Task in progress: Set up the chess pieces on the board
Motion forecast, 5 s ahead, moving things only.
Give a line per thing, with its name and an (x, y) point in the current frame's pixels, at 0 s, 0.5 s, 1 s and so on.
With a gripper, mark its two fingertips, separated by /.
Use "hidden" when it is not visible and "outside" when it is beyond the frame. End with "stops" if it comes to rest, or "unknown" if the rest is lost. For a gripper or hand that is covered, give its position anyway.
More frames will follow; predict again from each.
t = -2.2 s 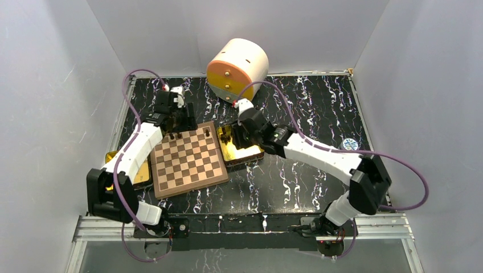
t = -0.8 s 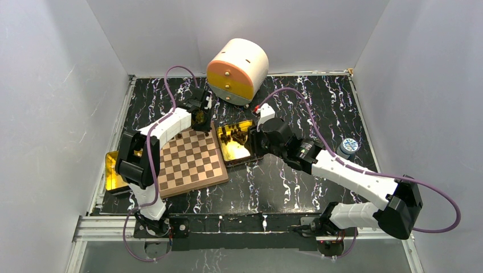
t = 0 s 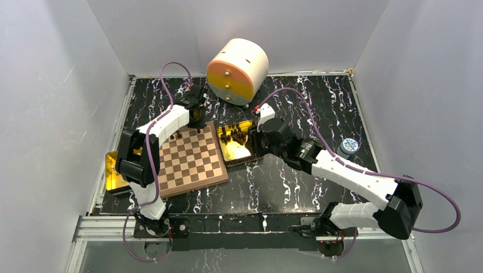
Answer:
dark brown chess piece: (244, 134) (244, 134) (244, 134) (244, 134) (244, 134) hidden hidden hidden hidden hidden (207, 141)
robot's left gripper: (196, 127)/(199, 127) (191, 127)/(195, 127) (189, 129)/(193, 129) (187, 129)/(193, 129) (185, 129)/(196, 129) (178, 117)/(200, 116) (173, 141)/(195, 141) (170, 137)/(192, 136) (166, 136)/(189, 135) (159, 134)/(183, 132) (156, 133)/(179, 131)
robot's right gripper: (245, 145)/(253, 142) (246, 145)/(253, 142) (246, 146)/(254, 143) (246, 146)/(254, 143) (245, 148)/(253, 145) (242, 147)/(249, 145) (244, 138)/(249, 136) (243, 133)/(246, 133) (241, 125)/(242, 125) (215, 122)/(217, 122) (206, 141)/(208, 140)

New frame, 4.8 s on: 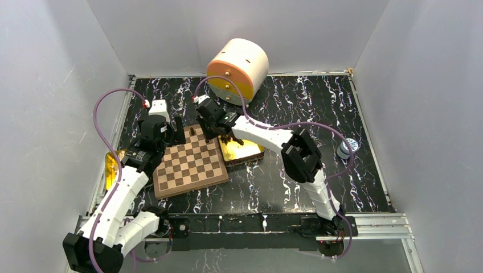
robot's left gripper: (157, 133)/(180, 131) (155, 134)/(179, 131) (161, 136)/(184, 134) (186, 140)/(202, 140) (199, 143)/(208, 143) (204, 143)/(209, 143) (205, 134)/(208, 134) (203, 134)/(209, 135) (203, 137)/(208, 138) (205, 143)/(208, 143) (204, 135)/(207, 135)
robot's right gripper: (206, 135)/(208, 134) (203, 145)/(208, 142) (205, 144)/(216, 138) (223, 144)/(242, 135) (235, 150)/(255, 141) stops

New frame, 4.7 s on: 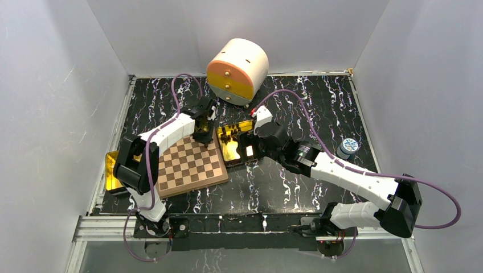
dark brown chess piece: (206, 145) (206, 132) (200, 129) stops
robot's left gripper: (204, 143)/(207, 143) (204, 131)/(207, 132) (197, 129)/(200, 129) (197, 128)/(200, 128) (196, 128)/(202, 128) (193, 116)/(205, 116) (175, 128)/(197, 128) (173, 140)/(195, 140) (173, 139)/(195, 139) (169, 137)/(191, 138) (169, 137)/(191, 137)
robot's right gripper: (237, 149)/(257, 141) (238, 149)/(257, 141) (238, 150)/(257, 141) (238, 149)/(257, 141) (238, 149)/(258, 141) (237, 153)/(257, 145) (243, 140)/(257, 137) (233, 136)/(238, 134) (225, 135)/(231, 134) stops

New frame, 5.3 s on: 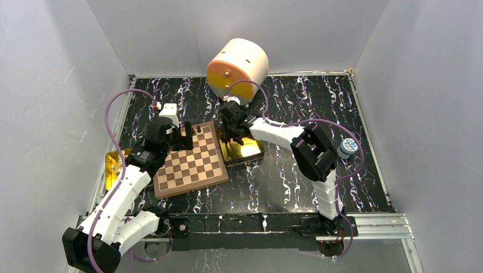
robot's left gripper: (168, 137)/(191, 137) (168, 137)/(190, 137) (164, 135)/(187, 135) (163, 136)/(186, 135) (163, 136)/(186, 135) (162, 136)/(186, 135) (163, 136)/(186, 135) (163, 136)/(186, 135) (162, 135)/(185, 135) (161, 135)/(185, 135) (156, 134)/(180, 131)
robot's right gripper: (225, 134)/(229, 134) (225, 135)/(228, 134) (228, 134)/(228, 134) (228, 136)/(229, 136) (226, 137)/(230, 136) (228, 138)/(230, 137) (227, 138)/(231, 137) (228, 138)/(230, 138) (228, 135)/(230, 134) (224, 134)/(226, 134) (210, 137)/(212, 137)

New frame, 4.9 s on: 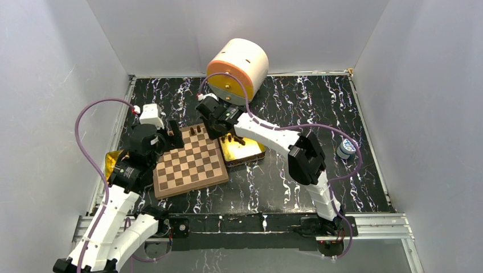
dark brown chess piece: hidden hidden hidden (208, 147) (208, 147) (208, 147) (208, 147) (207, 147) (200, 146) (182, 142) (163, 139)
robot's left gripper: (157, 134)/(181, 131) (156, 133)/(179, 129) (161, 133)/(183, 131) (172, 135)/(192, 135) (187, 141)/(200, 142) (203, 144)/(212, 145) (204, 145)/(212, 146) (207, 146)/(211, 147) (200, 148)/(203, 148) (172, 135)/(175, 135) (155, 136)/(157, 135)
robot's right gripper: (212, 136)/(214, 135) (207, 147)/(209, 146) (206, 148)/(213, 144) (218, 147)/(235, 140) (236, 152)/(257, 145) (239, 153)/(260, 146) (240, 155)/(260, 147) (241, 155)/(262, 148) (241, 155)/(261, 148) (241, 158)/(261, 150) (239, 160)/(259, 152)

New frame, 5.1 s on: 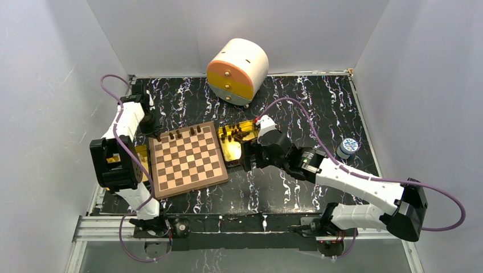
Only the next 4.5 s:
robot's left gripper: (156, 137)/(159, 137) (161, 139)/(163, 138) (162, 139)/(164, 138) (162, 138)/(164, 137) (161, 137)/(164, 136) (158, 136)/(167, 134) (157, 119)/(177, 112) (165, 142)/(184, 136) stops
robot's right gripper: (240, 160)/(259, 152) (240, 160)/(259, 152) (240, 159)/(260, 152) (240, 159)/(260, 152) (240, 159)/(260, 151) (240, 161)/(259, 153) (240, 150)/(260, 143) (246, 139)/(252, 137) (237, 130)/(241, 129) (240, 133)/(244, 132)

